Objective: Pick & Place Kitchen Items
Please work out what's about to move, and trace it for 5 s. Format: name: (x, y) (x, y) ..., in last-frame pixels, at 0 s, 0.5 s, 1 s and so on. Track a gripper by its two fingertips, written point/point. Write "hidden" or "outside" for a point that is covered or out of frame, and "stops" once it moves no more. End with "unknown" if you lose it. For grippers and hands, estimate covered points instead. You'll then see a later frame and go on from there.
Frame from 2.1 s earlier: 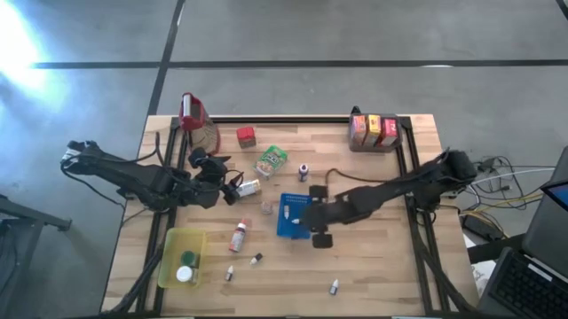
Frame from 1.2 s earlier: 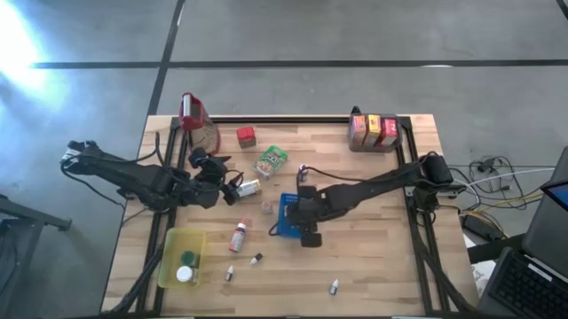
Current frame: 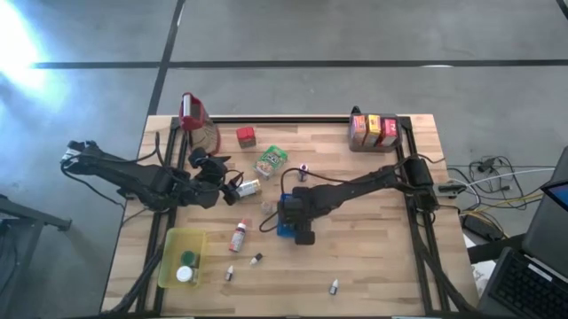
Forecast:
robot's right gripper: (295, 224)/(295, 216) (296, 223)/(296, 218) (300, 225)/(300, 216) (301, 226)/(301, 220) (302, 225)/(301, 220) (301, 222)/(301, 222) (299, 228)/(298, 222) (300, 229)/(299, 223) (300, 228)/(300, 224) (298, 226)/(298, 222) (301, 240)/(301, 237)

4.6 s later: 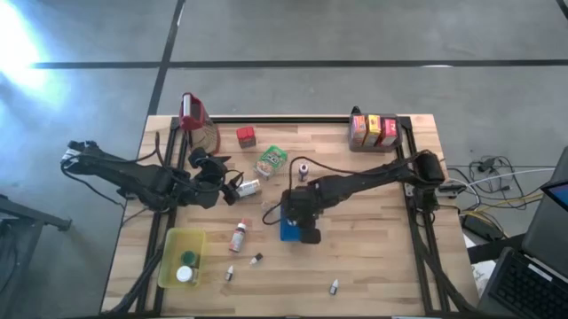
small dark bottle with white cap: hidden hidden (301, 266) (302, 263) (318, 257) hidden hidden hidden hidden hidden hidden
robot's right gripper: (298, 226)/(298, 223) (301, 247)/(300, 243) (304, 264)/(303, 260) (300, 267)/(299, 264) (316, 260)/(316, 257) (333, 250)/(334, 247) (332, 254)/(333, 247) (315, 243)/(316, 235) (304, 230)/(304, 221) (318, 222)/(319, 215) (306, 213)/(306, 205)

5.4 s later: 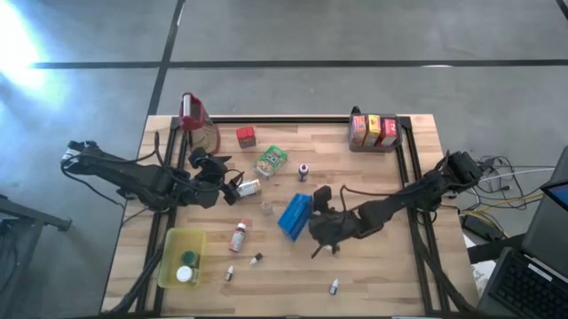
robot's right gripper: (304, 213)/(303, 204) (298, 212)/(297, 206) (296, 209)/(296, 209) (301, 208)/(301, 208) (306, 203)/(306, 203) (302, 203)/(302, 201) (304, 203)/(303, 196) (311, 218)/(311, 215) (312, 218)/(309, 213) (311, 217)/(306, 210) (310, 222)/(308, 218)

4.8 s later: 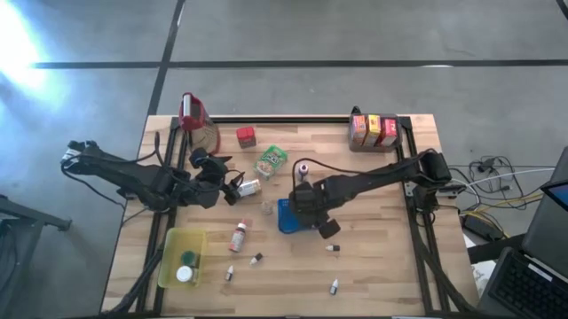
robot's right gripper: (310, 220)/(306, 214) (311, 223)/(308, 220) (304, 217)/(298, 215) (310, 230)/(304, 226) (306, 227)/(301, 221) (303, 217)/(301, 213) (310, 222)/(308, 217) stops

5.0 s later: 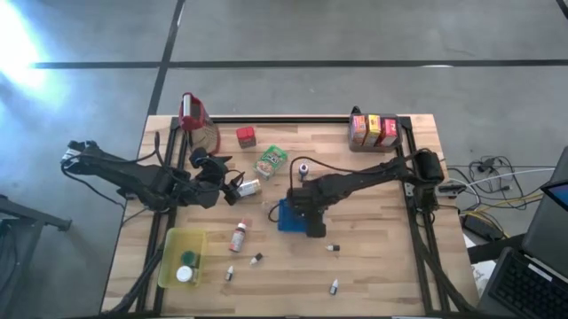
robot's right gripper: (307, 218)/(307, 214) (328, 221)/(327, 217) (340, 224)/(340, 221) (347, 225)/(348, 221) (348, 227)/(350, 218) (352, 224)/(354, 216) (347, 222)/(350, 214) (345, 222)/(348, 214) (345, 226)/(349, 217) (346, 224)/(348, 218) (345, 221)/(346, 218)

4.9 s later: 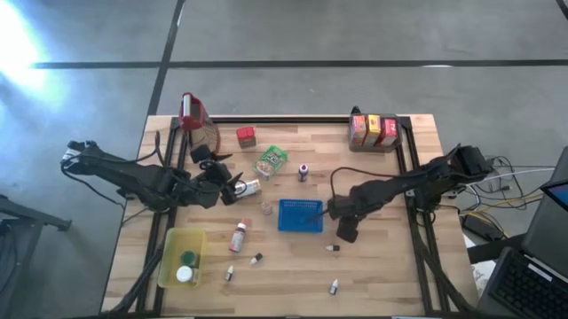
small white-labelled dropper bottle: hidden hidden (322, 204) (313, 209) (306, 214) (301, 212) (296, 207) stops
robot's left gripper: (232, 154)/(242, 171) (232, 156)/(244, 170) (235, 157)/(248, 169) (259, 166)/(271, 179) (297, 191)/(300, 211) (301, 199)/(300, 220) (301, 197)/(301, 217) (301, 198)/(301, 210) stops
robot's right gripper: (345, 221)/(346, 219) (341, 212)/(341, 209) (320, 205)/(320, 202) (310, 211)/(310, 207) (302, 217)/(302, 213) (301, 215)/(300, 211) (292, 206)/(292, 203) (292, 206)/(293, 202) (292, 206)/(293, 202) (292, 206)/(293, 202) (299, 208)/(299, 197)

